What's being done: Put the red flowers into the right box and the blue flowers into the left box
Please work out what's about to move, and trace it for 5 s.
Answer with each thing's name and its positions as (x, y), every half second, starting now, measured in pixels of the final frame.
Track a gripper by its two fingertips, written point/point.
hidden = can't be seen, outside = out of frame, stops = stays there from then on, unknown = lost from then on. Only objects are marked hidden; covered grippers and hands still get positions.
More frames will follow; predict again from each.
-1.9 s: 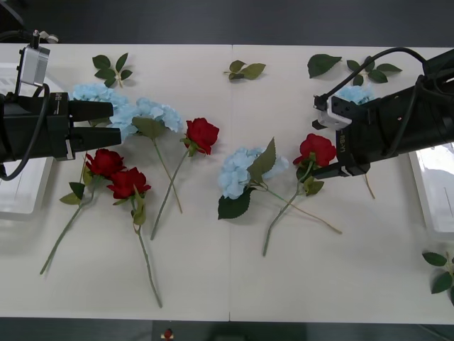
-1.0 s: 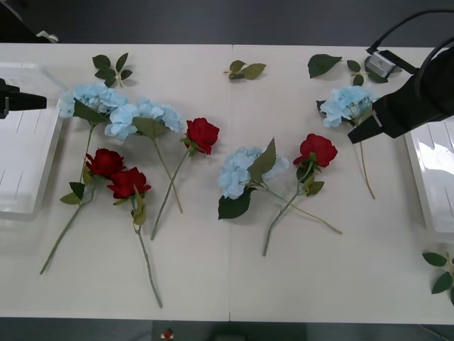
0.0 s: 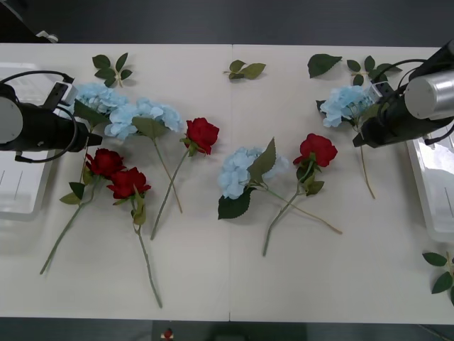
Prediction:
blue hydrangea: (92, 119) (95, 121) (100, 118) (58, 82) hidden hidden (6, 134) (8, 138) hidden (8, 138) (8, 138)
blue hydrangea: (357, 126) (355, 126) (355, 127) (357, 93) (384, 45) (312, 37) (221, 38) (143, 42) (148, 39) (143, 40) (143, 40)
robot's left gripper: (99, 139)/(67, 129) (114, 145)/(81, 138) (106, 146)/(96, 145) (65, 104)/(65, 104) outside outside outside (15, 111)/outside (107, 158)/(97, 140) (169, 172)/(161, 148) (174, 127)/(166, 111)
robot's right gripper: (356, 144)/(391, 136) (351, 146)/(370, 142) (364, 143)/(365, 143) (356, 127)/(356, 127) (383, 54)/(383, 55) (298, 64)/(298, 64) (206, 51)/(206, 51) (141, 75)/(142, 75) (144, 69)/(145, 69) (140, 69)/(140, 68) (139, 69)/(140, 69)

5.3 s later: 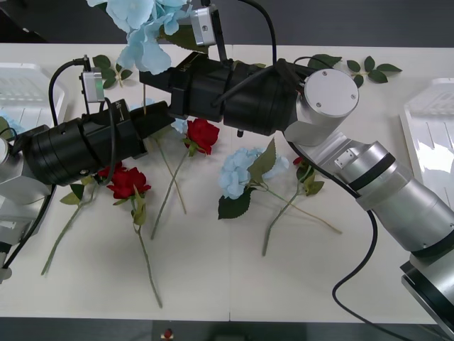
blue hydrangea: (143, 40) (141, 44) (117, 35) (35, 25) hidden hidden hidden (13, 114) stops
red rose: (304, 179) (304, 179) (304, 179) (304, 179) (304, 179) (304, 179) (304, 179) (304, 177) (301, 164) (299, 152) (309, 135)
robot's left gripper: (171, 112)/(168, 107) (169, 109)/(169, 109) (142, 110)/(142, 110) (23, 101)/(22, 101) outside outside outside outside (50, 113)/(11, 114) (82, 163)/(55, 134) (81, 190)/(59, 158)
robot's right gripper: (139, 69)/(140, 69) (139, 69)/(140, 68) (128, 82)/(153, 64) (200, 97)/(221, 87) (292, 134)/(322, 133) (312, 168)/(352, 173) (286, 173)/(324, 177) (281, 179)/(318, 182) (284, 182)/(312, 184) (300, 180)/(300, 180) (296, 133)/(296, 133)

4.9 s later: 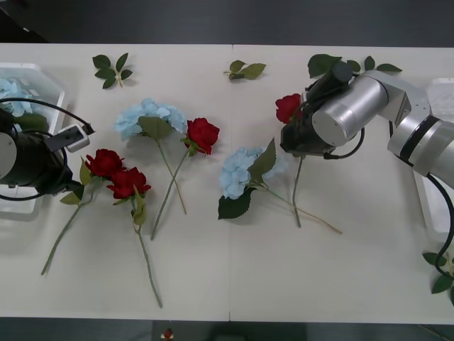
red rose: (297, 142) (360, 104) (423, 67) (447, 78) (451, 89) (449, 115) (449, 126) (450, 126) (450, 126) (450, 126) hidden
red rose: (88, 195) (88, 195) (88, 195) (90, 193) (94, 188) (80, 134) (111, 84) (160, 63) (195, 68) (231, 74) (239, 75)
red rose: (135, 217) (135, 217) (135, 217) (138, 219) (143, 224) (138, 224) stops
robot's left gripper: (76, 184)/(55, 151) (94, 198)/(70, 170) (99, 198)/(82, 180) (91, 196)/(85, 190) (99, 189)/(98, 188) (72, 147)/(72, 147) (134, 97)/(133, 97) (184, 65)/(184, 66) (225, 70)/(225, 70) (252, 77)/(252, 77) (253, 76)/(253, 77)
robot's right gripper: (294, 147)/(295, 147) (311, 100)/(311, 100) (431, 77)/(432, 77) outside outside outside outside (380, 110)/(402, 102) (310, 97)/(320, 83) (279, 139)/(289, 118) (273, 165)/(287, 142)

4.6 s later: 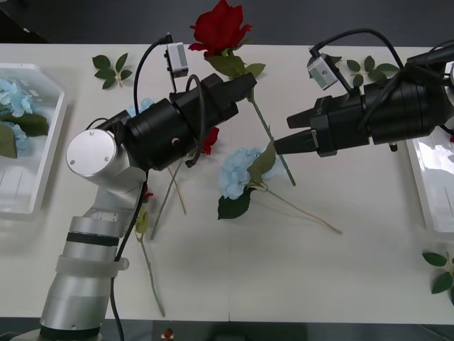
blue hydrangea: (154, 139) (154, 139) (154, 139) (154, 139) (154, 139) (154, 139) (154, 139) (154, 139) (155, 139) (155, 140) (146, 135)
red rose: (238, 75) (239, 75) (240, 75) (240, 80) (234, 82) (346, 70) (435, 60) hidden hidden hidden hidden
robot's left gripper: (253, 76)/(252, 77) (253, 77)/(253, 77) (258, 79)/(258, 79) (261, 78)/(256, 83) (196, 96)/(186, 105) (92, 146)/(74, 142) (112, 129)/(80, 135) (160, 149)/(125, 149) (169, 155)/(136, 156) (164, 148)/(140, 149) (153, 152)/(153, 152)
robot's right gripper: (275, 145)/(287, 124) (269, 170)/(284, 147) (261, 165)/(270, 153) (265, 167)/(266, 167) (266, 167)/(266, 167) (354, 143)/(354, 143) outside outside outside outside (416, 127)/(438, 102)

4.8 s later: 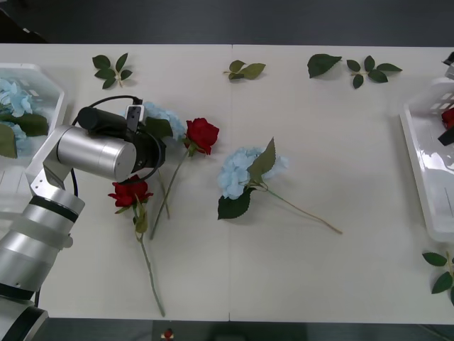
blue hydrangea: (152, 141) (136, 125) (119, 108) (14, 60) hidden hidden hidden hidden hidden hidden hidden
blue hydrangea: (261, 183) (261, 183) (261, 183) (261, 183) (261, 183) (261, 183) (262, 169) (264, 135) (254, 88) (215, 57) (169, 56)
robot's left gripper: (158, 152)/(148, 152) (154, 153)/(154, 153) (120, 122)/(119, 122) outside outside outside outside outside (69, 117)/(31, 109) (142, 143)/(129, 130) (210, 181)/(200, 156)
robot's right gripper: (447, 142)/outside (360, 137)/(371, 106) (300, 183)/(307, 145) (281, 205)/(296, 171) (266, 215)/(280, 181) (262, 209)/(273, 184) (265, 195)/(265, 195) (270, 164)/(270, 164) (255, 105)/(256, 105) (217, 79)/(217, 79) (161, 83)/(161, 83)

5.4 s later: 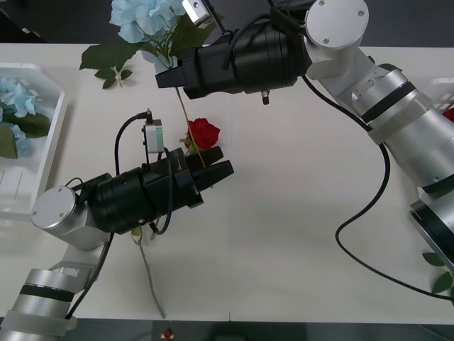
blue hydrangea: (160, 54) (162, 52) (116, 49) (56, 56) hidden hidden hidden (3, 91) (11, 103) (16, 111) (16, 111)
robot's left gripper: (231, 165)/(222, 152) (222, 151)/(222, 151) (184, 149)/(184, 149) (56, 133)/(56, 133) outside outside outside outside outside (96, 170)/(59, 175) (108, 189)/(65, 192)
robot's right gripper: (157, 78)/(157, 78) (157, 75)/(157, 75) (145, 72)/(168, 67) (201, 91)/(222, 81) (266, 138)/(272, 114) (279, 151)/(280, 123) (277, 149)/(278, 121) (287, 158)/(288, 130) (294, 174)/(296, 143) stops

